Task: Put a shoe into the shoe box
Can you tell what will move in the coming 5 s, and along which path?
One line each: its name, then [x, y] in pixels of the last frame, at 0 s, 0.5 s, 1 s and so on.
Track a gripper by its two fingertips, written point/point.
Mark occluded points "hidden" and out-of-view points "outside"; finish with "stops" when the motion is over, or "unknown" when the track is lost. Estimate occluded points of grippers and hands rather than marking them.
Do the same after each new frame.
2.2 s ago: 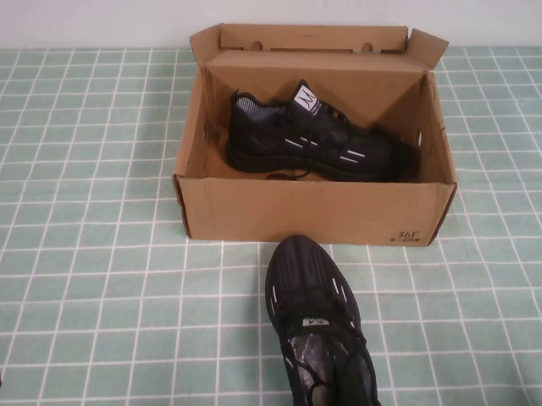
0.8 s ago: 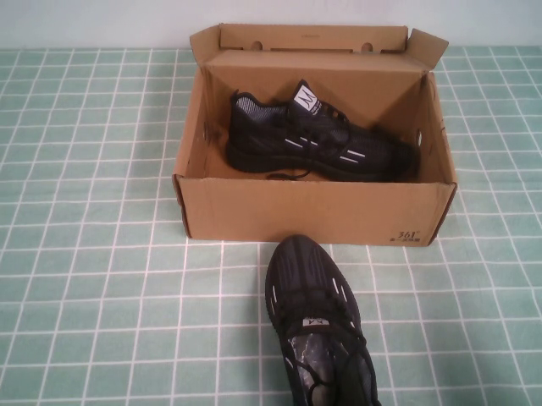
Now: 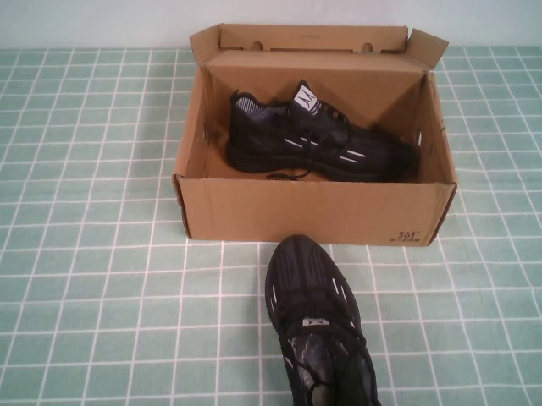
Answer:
black sneaker: [322, 330] [322, 330] [322, 330] [322, 330] [322, 330] [322, 330] [321, 330] [302, 317] [314, 265] [391, 213] [421, 210]
robot's left gripper: outside outside outside outside outside outside outside outside outside [187, 284]/[187, 284] [254, 222]/[254, 222]
robot's right gripper: outside outside outside [461, 282]/[461, 282] [320, 364]/[320, 364] [275, 389]/[311, 366] [280, 404]/[316, 377] [304, 364]/[305, 363] [353, 265]/[353, 264] [417, 245]/[418, 244] [475, 225]/[476, 224]

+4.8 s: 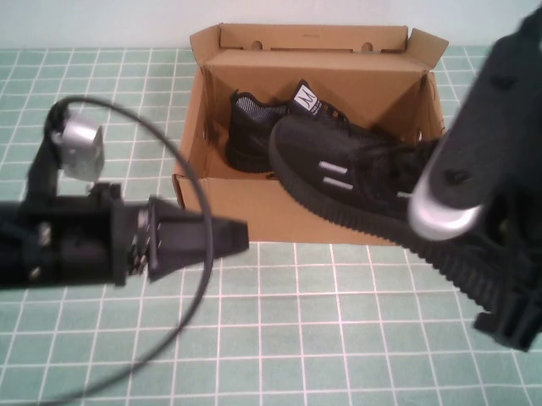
black sneaker: [419, 210] [423, 211] [421, 214] [416, 220] [410, 225] [409, 222] [407, 218] [406, 220] [405, 232] [404, 240] [398, 236]
robot's left gripper: [248, 233]/[248, 233] [255, 219]/[255, 217] [253, 203]/[255, 196] [251, 199]/[257, 148] [251, 192]/[257, 140] [244, 188]/[253, 136] [295, 193]/[310, 142] [310, 169]/[324, 136] [314, 158]/[319, 148] [312, 167]/[317, 159] [306, 164]/[312, 157]
robot's right gripper: [464, 226]/[464, 225] [475, 226]/[476, 225] [477, 227]/[477, 226] [445, 251]/[446, 250] [447, 229]/[448, 228] [418, 214]/[419, 213] [415, 214]/[415, 213] [437, 231]/[437, 230] [433, 244]/[434, 243] [393, 291]/[453, 235] outside

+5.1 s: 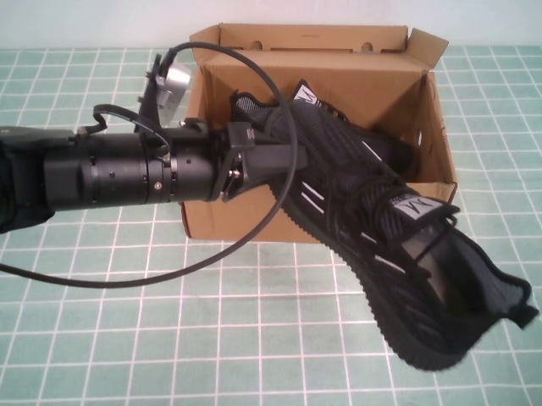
black sneaker: [396, 235] [392, 225] [387, 214] [385, 209] [385, 209] [383, 206] [380, 193] [381, 195] [379, 203] [415, 153] [460, 98]
robot's left gripper: [300, 160]/[307, 154] [280, 133]/[287, 126] [287, 137]/[294, 130] [290, 138]/[297, 132] [289, 137]/[296, 131] [289, 138]/[296, 131] [289, 131]/[295, 125] [290, 132]/[296, 125] [288, 149]/[311, 111] [244, 149]/[267, 110] [177, 123]/[178, 122]
robot's right gripper: outside [488, 127]/[510, 199] [387, 145]/[410, 211] [401, 105]/[419, 173] [369, 120]/[391, 183] [343, 121]/[364, 168] [360, 143]/[361, 144] [365, 143]/[365, 144] [363, 142]/[364, 143] [423, 93]/[423, 94] [475, 60]/[475, 61]

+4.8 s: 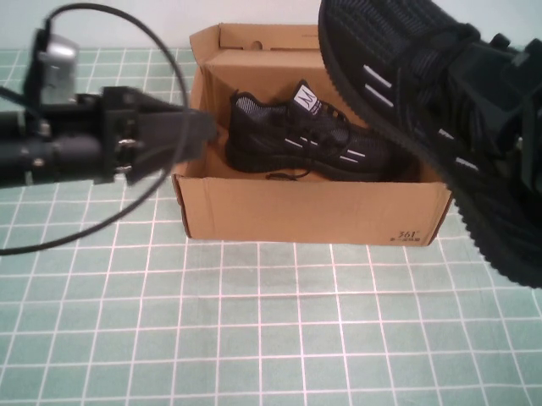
black sneaker: [453, 118] [470, 68] [378, 82] [324, 105] [312, 127] [312, 140] [311, 151] [308, 162] [322, 163] [337, 162] [337, 162]
cardboard shoe box: [315, 142] [315, 142] [315, 142] [315, 142] [315, 142] [315, 142] [315, 142] [315, 142] [320, 141] [328, 139] [328, 139]
robot's left gripper: [204, 141]/[210, 126] [158, 136]/[158, 136] [109, 149]/[109, 149] [98, 162]/[98, 162] [95, 166]/[95, 166] [95, 166]/[95, 166] [94, 164]/[94, 164] [92, 163]/[92, 163] [93, 165]/[93, 165] stops
robot's right gripper: [473, 60]/[474, 61] [484, 12]/[485, 12] [362, 23]/[362, 24] [313, 37]/[313, 38] [307, 79]/[307, 80] [306, 90]/[306, 91] [304, 116]/[304, 117] [294, 121]/[301, 133] [324, 95]/[335, 123] [346, 86]/[354, 114] [337, 93]/[346, 114]

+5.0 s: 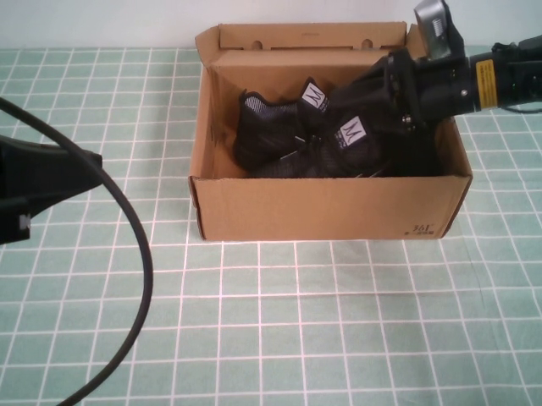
black sneaker: [337, 162] [349, 156] [346, 147] [312, 140] [328, 132] [339, 155] [343, 165] stops
robot's left gripper: [95, 167]/[95, 167] [95, 167]/[95, 167] [95, 166]/[95, 166] [96, 167]/[96, 167] [96, 166]/[96, 166] [95, 164]/[95, 164] [104, 196]/[104, 196] [111, 191]/[111, 191] [117, 192]/[118, 192] [118, 193]/[118, 193] [132, 213]/[132, 213]
robot's right gripper: [337, 93]/[346, 114] [351, 94]/[356, 103] [348, 78]/[352, 87] [289, 83]/[295, 81] [298, 64]/[307, 56] [287, 63]/[291, 73] [355, 30]/[355, 31] outside outside outside outside

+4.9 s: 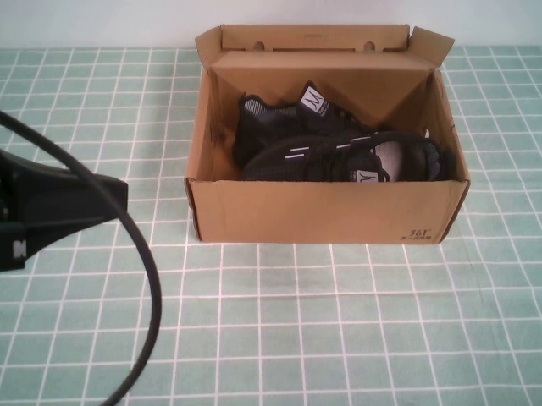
robot's left gripper: [122, 197]/[122, 197] [115, 264]/[115, 264] outside outside outside outside outside outside outside outside outside
robot's right gripper: outside [421, 30]/[423, 29] [527, 32]/[528, 31] outside outside outside outside outside outside outside outside

